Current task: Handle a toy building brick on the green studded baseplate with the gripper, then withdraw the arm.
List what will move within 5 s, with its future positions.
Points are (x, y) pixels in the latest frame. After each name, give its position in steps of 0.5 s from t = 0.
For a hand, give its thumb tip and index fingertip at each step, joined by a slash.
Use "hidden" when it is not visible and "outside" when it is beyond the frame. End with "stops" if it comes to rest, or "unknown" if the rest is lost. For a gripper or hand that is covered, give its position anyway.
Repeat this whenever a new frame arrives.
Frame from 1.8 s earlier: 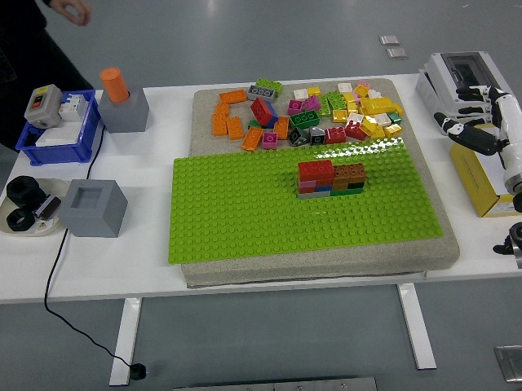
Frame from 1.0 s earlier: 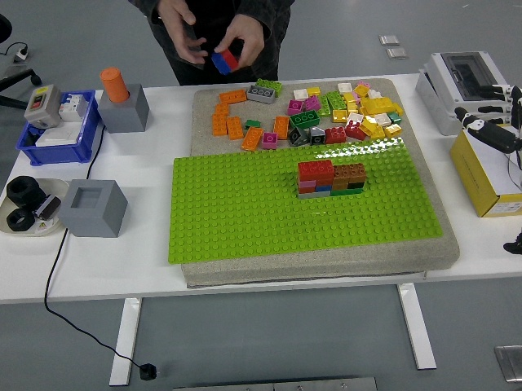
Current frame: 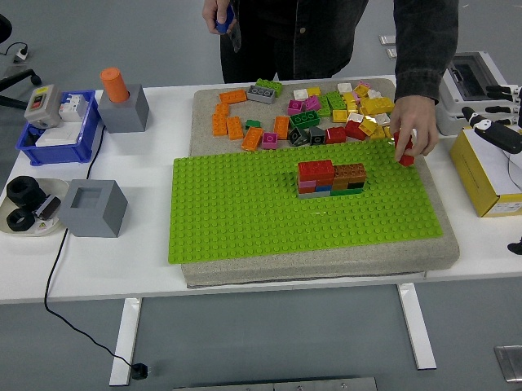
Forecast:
red rectangular brick: (404, 149) (394, 171) (394, 171) (394, 171) (394, 171) (394, 171) (394, 171) (394, 171) (394, 170) (393, 161) (379, 153)
blue square brick: (223, 24) (215, 21) (194, 9) hidden (259, 107) stops
blue square brick: (227, 14) (220, 11) (190, 13) hidden (248, 113) stops
white and black robot hand: (463, 108)/(486, 89) (469, 108)/(493, 88) (467, 107)/(490, 85) (438, 134)/(448, 96) (408, 173)/(406, 134) (396, 182)/(392, 148) (389, 184)/(387, 155) (389, 184)/(387, 161) (390, 181)/(387, 160) (389, 173)/(385, 153) (375, 164)/(370, 144)
human hand on the left: (222, 22)/(220, 33) (214, 17)/(214, 29) (187, 16)/(197, 22) (149, 12)/(156, 19) (87, 15)/(85, 24) (57, 35)/(55, 45) (41, 54)/(40, 64) outside outside outside outside
human hand on the right: (394, 137)/(398, 159) (391, 167)/(391, 176) (239, 35)/(241, 45) (163, 10)/(159, 17) (223, 90)/(222, 102) outside outside outside outside outside outside

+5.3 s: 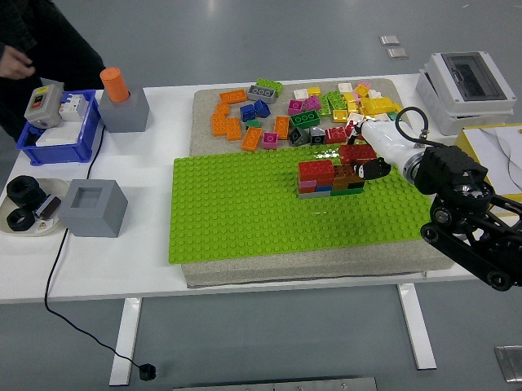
red rectangular brick: (357, 155) (349, 162) (347, 165) stops
blue square brick: (261, 108) (261, 108) (261, 108) (340, 112) hidden hidden hidden (399, 168) (399, 168) hidden hidden
blue square brick: (248, 112) (248, 112) (241, 99) (219, 51) (228, 32) (244, 69) (247, 107) (243, 115) stops
white and black robot hand: (354, 166)/(349, 144) (347, 173)/(341, 152) (343, 178)/(338, 156) (342, 179)/(337, 157) (342, 180)/(336, 158) (341, 184)/(335, 157) (338, 182)/(331, 152) (332, 180)/(331, 137) (330, 183)/(339, 143) (332, 189)/(345, 156) (332, 192)/(345, 161)
human hand on the left: (32, 62)/(34, 71) (196, 42)/(200, 51) (242, 102)/(235, 108) (223, 45)/(215, 54) (234, 28)/(223, 34) (247, 62)/(239, 71) (190, 46)/(182, 54) outside outside outside outside
human hand on the right: outside outside (257, 80)/(262, 90) (332, 106)/(344, 117) (390, 130)/(403, 146) (390, 104)/(399, 113) (316, 53)/(323, 60) outside outside outside outside

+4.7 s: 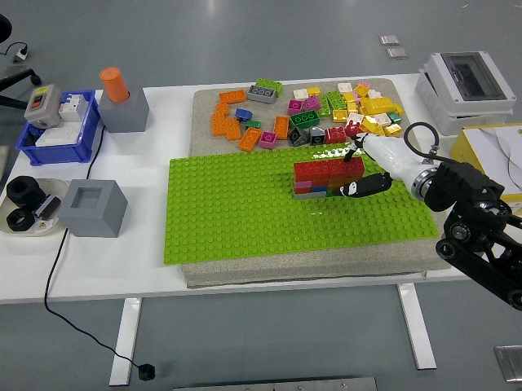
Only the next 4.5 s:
white and black robot hand: (333, 192)/(346, 160) (331, 192)/(344, 161) (330, 192)/(343, 163) (331, 192)/(343, 164) (332, 187)/(344, 160) (358, 169)/(372, 143) (412, 149)/(422, 125) (435, 152)/(426, 138) (419, 159)/(410, 146) (415, 170)/(406, 141)

